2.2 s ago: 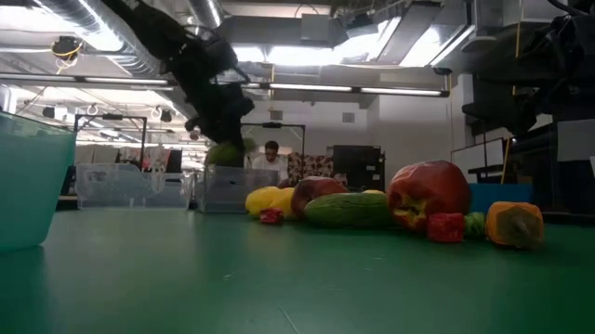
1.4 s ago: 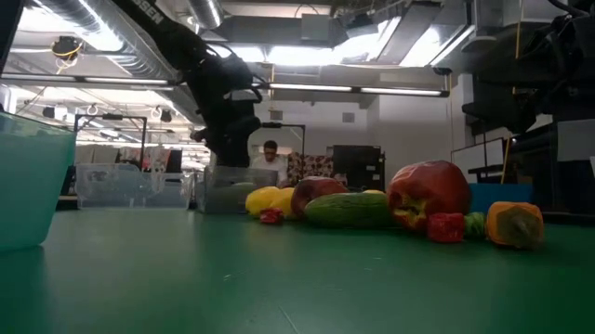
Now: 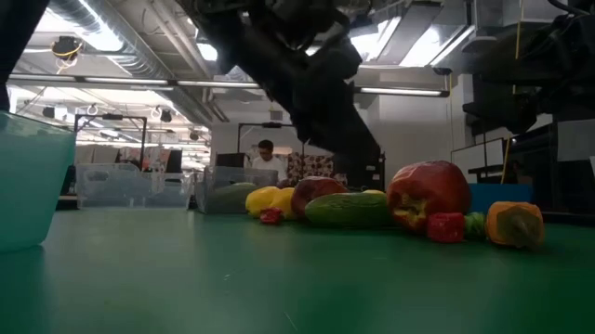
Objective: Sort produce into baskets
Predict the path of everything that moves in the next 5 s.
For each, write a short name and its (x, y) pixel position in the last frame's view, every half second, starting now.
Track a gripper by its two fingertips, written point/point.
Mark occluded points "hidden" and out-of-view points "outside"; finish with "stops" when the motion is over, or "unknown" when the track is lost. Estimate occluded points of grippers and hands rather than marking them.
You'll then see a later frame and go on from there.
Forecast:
green cucumber: (354, 211) (354, 211) (337, 209) stops
small red wrapped piece: (271, 216) (271, 216) (262, 215) stops
robot's left gripper: (365, 161)/(375, 153) (364, 204)/(373, 200) (327, 189)/(335, 193) (328, 184)/(338, 187) (329, 185)/(339, 187) (329, 188)/(339, 188) (331, 188)/(337, 188) (332, 186)/(336, 186) (332, 185)/(337, 185) (326, 191)/(334, 191) (327, 202)/(335, 204)

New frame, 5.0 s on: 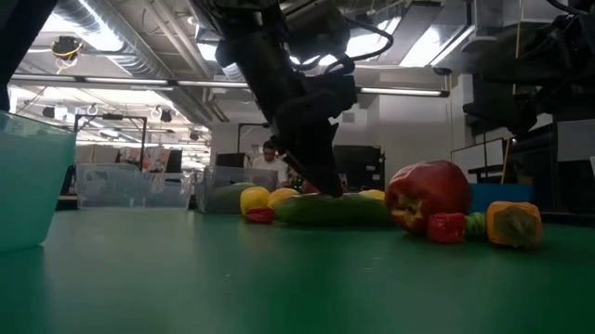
green cucumber: (336, 210) (338, 210) (340, 206) (331, 207) (329, 207) (329, 207) (324, 207) (319, 207) (313, 207) (314, 205) (319, 178)
robot's left gripper: (327, 202)/(335, 204) (328, 207)/(336, 209) (328, 209)/(335, 210) (327, 212)/(329, 212) (343, 163)/(343, 163) (350, 156)/(353, 154) (332, 180)/(337, 185) (322, 215)/(326, 224) (319, 216)/(324, 224) (319, 218)/(323, 222) (333, 197)/(339, 199)

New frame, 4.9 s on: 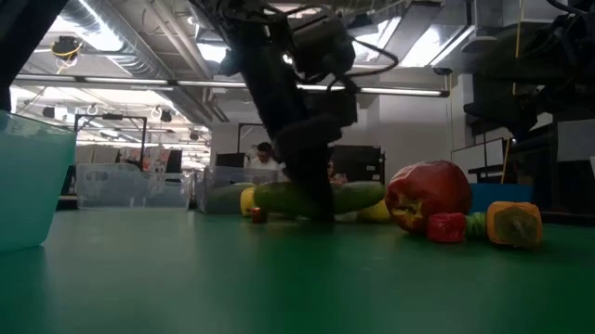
green cucumber: (319, 198) (320, 100) (251, 139) (231, 153) (229, 155) (227, 164) (223, 199) stops
robot's left gripper: (325, 208)/(331, 211) (325, 110)/(333, 109) (252, 147)/(265, 150) (234, 157)/(251, 157) (230, 158)/(247, 158) (228, 156)/(248, 159) (243, 148)/(265, 151) (299, 137)/(315, 135) (316, 184)/(332, 185) (315, 198)/(330, 202) (316, 196)/(331, 196)

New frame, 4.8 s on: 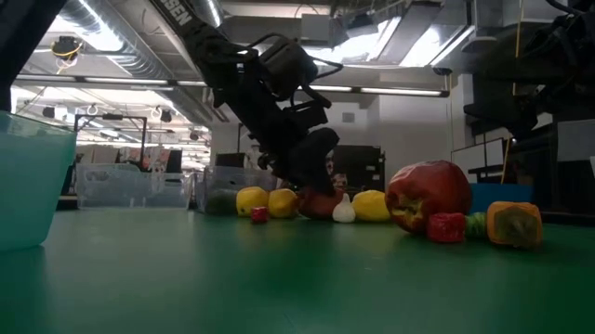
dark red apple: (320, 199) (324, 173) (258, 135) (200, 146) (154, 166) (132, 187) (124, 187) stops
robot's left gripper: (315, 201)/(330, 203) (316, 164)/(331, 160) (245, 119)/(262, 120) (182, 132)/(200, 135) (149, 156)/(172, 160) (159, 155)/(182, 158) (261, 82)/(276, 61) (350, 76)/(380, 54) (379, 142)/(419, 138) (399, 123)/(441, 112) (403, 132)/(444, 119)

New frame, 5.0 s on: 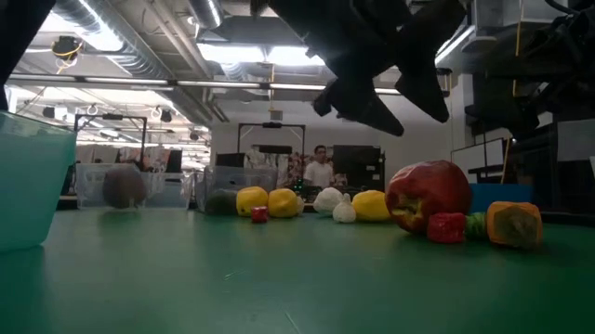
red apple with yellow patch: (428, 197) (426, 197) (424, 198) (422, 199) (424, 197) (418, 197) (408, 197) (391, 197) (390, 197) (390, 197) (385, 197)
robot's left gripper: (403, 132)/(444, 119) (433, 105)/(474, 78) (421, 117)/(459, 96) (406, 176)/(446, 167) (400, 202)/(438, 188) (413, 190)/(438, 179) (404, 175)/(425, 165) (385, 148)/(393, 144) (360, 148)/(368, 145) (373, 144)/(400, 132) (362, 179)/(402, 174)
robot's right gripper: (490, 85)/(470, 121) (490, 86)/(470, 120) (490, 86)/(470, 120) (490, 87)/(470, 121) (492, 87)/(471, 121) (493, 86)/(471, 121) (493, 86)/(471, 121) (486, 93)/(469, 126) (459, 149)/(460, 166) (456, 153)/(453, 171) (456, 154)/(453, 172)

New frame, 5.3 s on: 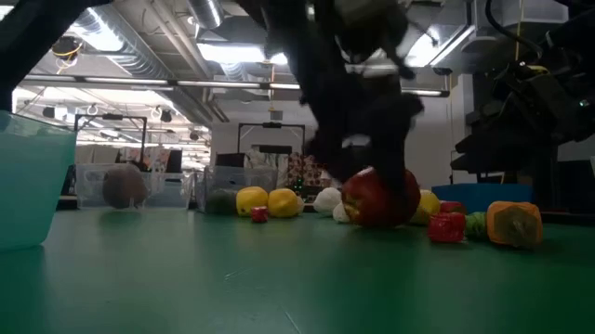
red apple with yellow patch: (381, 197) (387, 196) (370, 152) (284, 114) (214, 100) (184, 120) (153, 140) (156, 163) (158, 186) (156, 190) (155, 190)
robot's left gripper: (360, 199)/(399, 199) (368, 221)/(401, 221) (360, 181)/(389, 177) (243, 109)/(265, 116) (192, 109)/(214, 119) (148, 154)/(168, 167) (139, 149)/(163, 154) (135, 169)/(161, 173) (135, 169)/(160, 174) (144, 149)/(168, 151) (182, 141)/(211, 125)
robot's right gripper: (456, 155)/(453, 172) (456, 154)/(453, 171) (456, 156)/(454, 173) (457, 157)/(454, 174) (457, 160)/(455, 176) (457, 160)/(455, 177) (456, 162)/(456, 177) (456, 165)/(457, 178) stops

